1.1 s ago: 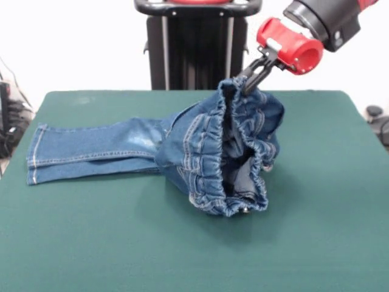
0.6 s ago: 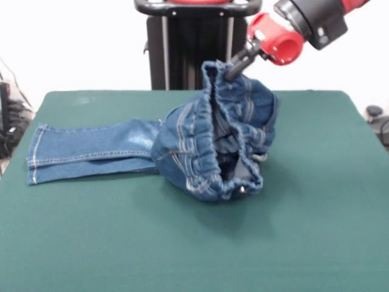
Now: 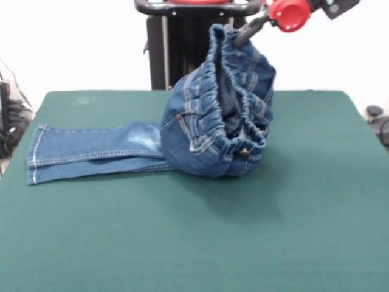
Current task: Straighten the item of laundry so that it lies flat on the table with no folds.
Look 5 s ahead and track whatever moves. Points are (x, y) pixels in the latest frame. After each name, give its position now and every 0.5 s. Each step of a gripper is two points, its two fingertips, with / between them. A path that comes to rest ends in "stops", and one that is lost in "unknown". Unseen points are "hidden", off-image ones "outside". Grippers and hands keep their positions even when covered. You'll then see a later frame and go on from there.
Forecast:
blue denim jeans: (173, 126) (177, 125) (178, 125) (174, 124) (173, 123) (175, 123) (179, 123) (186, 121) (194, 119) (190, 124) (190, 124)
gripper: (235, 43)/(235, 42) (256, 43)/(256, 42) (260, 47)/(260, 46) (252, 48)/(252, 48) (253, 50)/(253, 50) (263, 55)/(263, 55) (269, 60)/(269, 60) (281, 61)/(281, 60) (296, 59)/(296, 59) (300, 60)/(300, 55) (274, 25)/(277, 21)

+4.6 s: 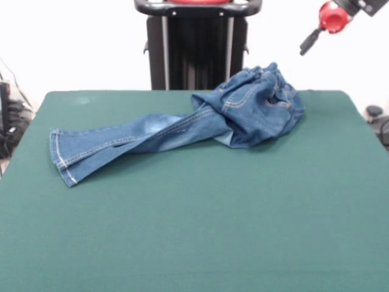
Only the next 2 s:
gripper: (299, 54)/(300, 49) (258, 19)/(263, 16) (172, 58)/(177, 52) (177, 107)/(172, 97) (219, 110)/(205, 104)

